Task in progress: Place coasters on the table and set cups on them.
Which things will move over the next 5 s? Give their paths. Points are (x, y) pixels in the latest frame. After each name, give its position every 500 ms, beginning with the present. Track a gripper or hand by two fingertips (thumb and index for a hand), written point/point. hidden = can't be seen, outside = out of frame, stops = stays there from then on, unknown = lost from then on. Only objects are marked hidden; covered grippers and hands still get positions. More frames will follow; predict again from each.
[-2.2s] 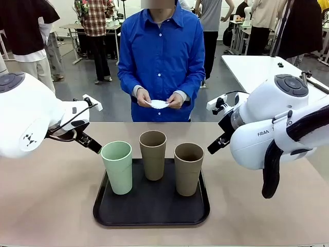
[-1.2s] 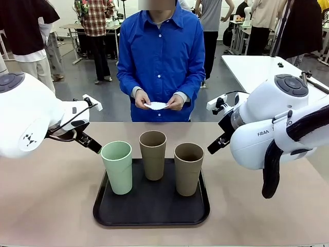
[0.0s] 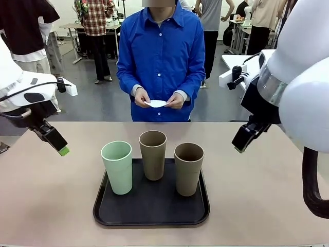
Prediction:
white scalloped coaster: (158, 104) (158, 104) (158, 103) (158, 103) (157, 103) (159, 104) (168, 107) (232, 133) (251, 141) (250, 143) (249, 144)
stack of white scalloped coasters: (156, 103) (156, 103) (155, 103) (155, 103) (154, 102) (155, 101) (151, 101) stops
hand on the left: (150, 102)/(150, 106) (150, 102)/(149, 106) (149, 102)/(149, 106) (149, 102)/(149, 106) (148, 101)/(149, 104) (148, 99)/(150, 103) (143, 99)/(148, 103) stops
hand on the right: (167, 102)/(165, 106) (167, 102)/(165, 106) (166, 102)/(165, 105) (166, 102)/(164, 105) (166, 101)/(163, 104) (166, 100)/(165, 106) (176, 104)/(170, 110) (230, 127)/(238, 126) (230, 126)/(235, 126) (188, 108)/(188, 113) (152, 97)/(149, 102)
robot's left gripper: (65, 152)/(49, 137) (66, 152)/(49, 138) (59, 126)/(54, 128) (14, 110)/(25, 130) (4, 111)/(13, 133) stops
robot's right gripper: (262, 131)/(239, 149) (262, 131)/(238, 148) (275, 118)/(257, 107) (303, 124)/(304, 96) (309, 133)/(315, 105) (304, 145)/(309, 118) stops

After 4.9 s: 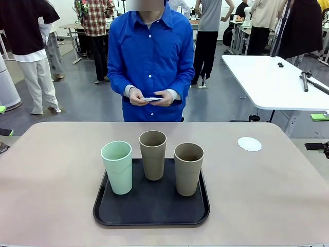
hand on the left: (143, 98)/(149, 102) (139, 100)/(144, 104) (140, 102)/(145, 105) (145, 102)/(148, 106) (149, 103)/(151, 106) (151, 101)/(152, 105) stops
hand on the right: (155, 93)/(151, 102) (149, 100)/(145, 104) (150, 101)/(147, 105) (153, 101)/(152, 105) (157, 102)/(158, 106) (159, 101)/(161, 105) (161, 99)/(163, 103) stops
robot's right gripper: (306, 146)/(310, 119) (306, 146)/(310, 119) (292, 133)/(290, 116) (263, 127)/(257, 130) (244, 138)/(238, 151) (241, 145)/(236, 159) (242, 141)/(238, 155) (229, 140)/(232, 156) (214, 148)/(222, 164) stops

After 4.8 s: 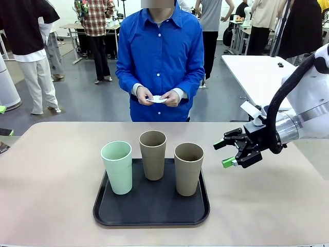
robot's right gripper: (214, 149)/(222, 165) (214, 150)/(222, 166) (211, 163)/(220, 179) (206, 162)/(215, 178) (199, 160)/(207, 175) (200, 160)/(208, 175) (199, 162)/(209, 178) (198, 164)/(207, 182) (194, 162)/(202, 180) (191, 163)/(199, 180) (186, 166)/(194, 183)

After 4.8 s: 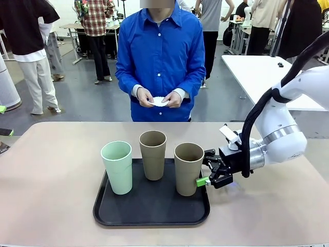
brown cup: (189, 169) (189, 169) (187, 168) (189, 164) (202, 138) (204, 119) (221, 108) (242, 100) (262, 91) (270, 86) (270, 87)
robot's right gripper: (188, 165)/(196, 182) (183, 169)/(190, 185) (178, 176)/(181, 183) (180, 169)/(186, 183) (191, 142)/(198, 156) (194, 122)/(200, 134) (194, 123)/(200, 135) (219, 108)/(222, 118) (253, 98)/(253, 105) (262, 94)/(260, 100) (262, 94)/(260, 100)

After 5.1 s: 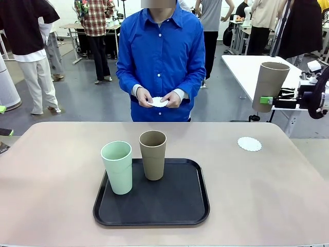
brown cup: (270, 87) (264, 98) (259, 110) (256, 120) (256, 121) (256, 123) (256, 123) (256, 123) (254, 126) stops
robot's right gripper: (262, 94)/(260, 100) (259, 99)/(258, 105) (252, 116)/(252, 123) (249, 125)/(252, 133) (250, 125)/(252, 134) (249, 126)/(252, 134) (247, 128)/(250, 136) (248, 128)/(251, 136) (247, 130)/(249, 138) stops

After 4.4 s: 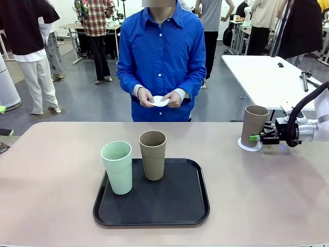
robot's right gripper: (247, 130)/(249, 138) (247, 130)/(249, 138) (247, 130)/(249, 138) (248, 130)/(251, 139) (248, 130)/(251, 139) (249, 132)/(253, 141) (250, 132)/(254, 142) (254, 131)/(258, 141) (261, 131)/(265, 141) (284, 128)/(282, 137) (299, 125)/(291, 133)

